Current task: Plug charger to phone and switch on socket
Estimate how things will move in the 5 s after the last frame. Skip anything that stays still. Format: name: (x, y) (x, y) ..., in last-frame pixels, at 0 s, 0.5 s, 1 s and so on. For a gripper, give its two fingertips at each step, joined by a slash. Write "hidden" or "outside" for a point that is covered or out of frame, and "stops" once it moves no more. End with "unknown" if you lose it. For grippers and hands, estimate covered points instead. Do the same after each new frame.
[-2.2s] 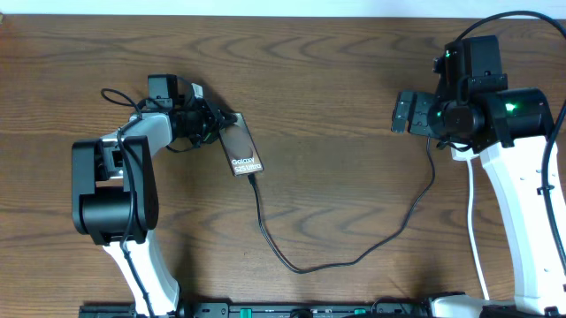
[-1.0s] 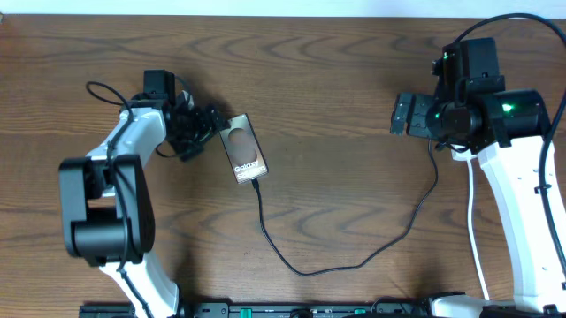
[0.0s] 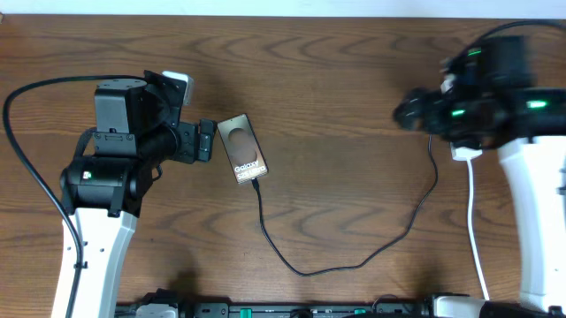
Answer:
robot's right gripper: (400, 112)/(444, 126) (507, 99)/(545, 113) (462, 114)/(485, 124) (449, 108)/(474, 112) (445, 108)/(471, 111) (445, 109)/(470, 113) (454, 109)/(478, 117) (455, 107)/(480, 113) (445, 112)/(470, 117) (446, 113)/(472, 118) (454, 111)/(479, 117)

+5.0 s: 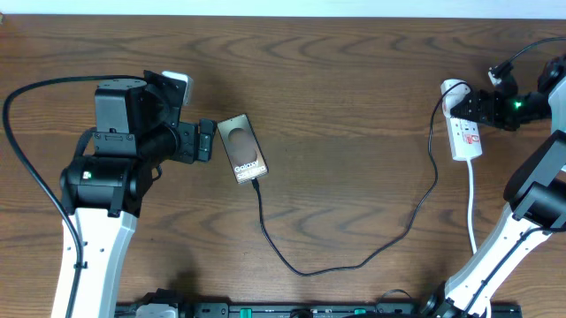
robot's left gripper: (169, 113)/(214, 124) (169, 113)/(214, 124) (169, 113)/(214, 124) (169, 113)/(214, 124) (169, 113)/(214, 124) (169, 113)/(214, 124) (169, 113)/(214, 124) (169, 113)/(214, 124) (169, 113)/(214, 124) (168, 120)/(214, 132) (155, 142)/(206, 156)
robot's right gripper: (454, 111)/(479, 117) (453, 106)/(478, 113) (446, 105)/(472, 112) (446, 106)/(472, 113) (444, 107)/(470, 113) (446, 109)/(472, 118) (496, 99)/(526, 116) (541, 63)/outside (546, 62)/outside stops

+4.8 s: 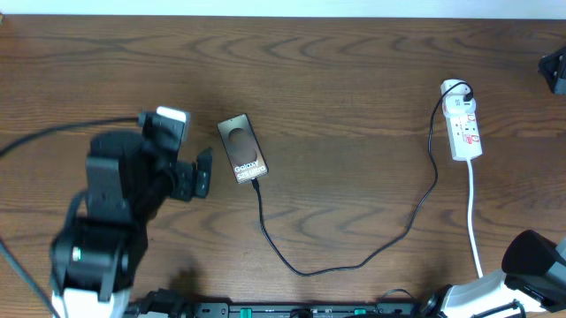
robot's left gripper: (160, 136)/(210, 151) (151, 139)/(205, 151) (155, 159)/(206, 169) (156, 171)/(204, 179) (159, 178)/(204, 185) (148, 181)/(194, 182) stops
robot's right gripper: (545, 63)/outside (546, 63)/outside (546, 63)/outside (546, 63)/outside (546, 63)/outside (546, 63)/outside (546, 63)/outside (546, 63)/outside (545, 62)/outside (513, 52)/outside (447, 117)/(515, 92)

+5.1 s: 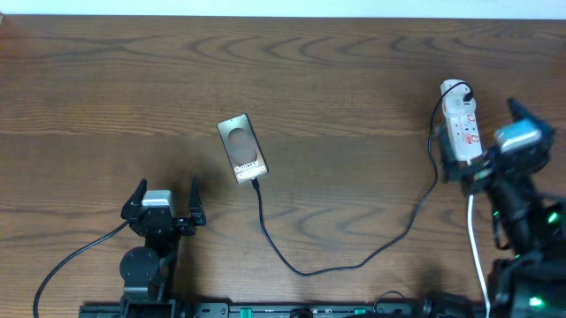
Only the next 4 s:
robot's right gripper: (437, 128)/(503, 103) (406, 168)/(461, 147) (411, 177)/(464, 169) (424, 178)/(474, 183) stops

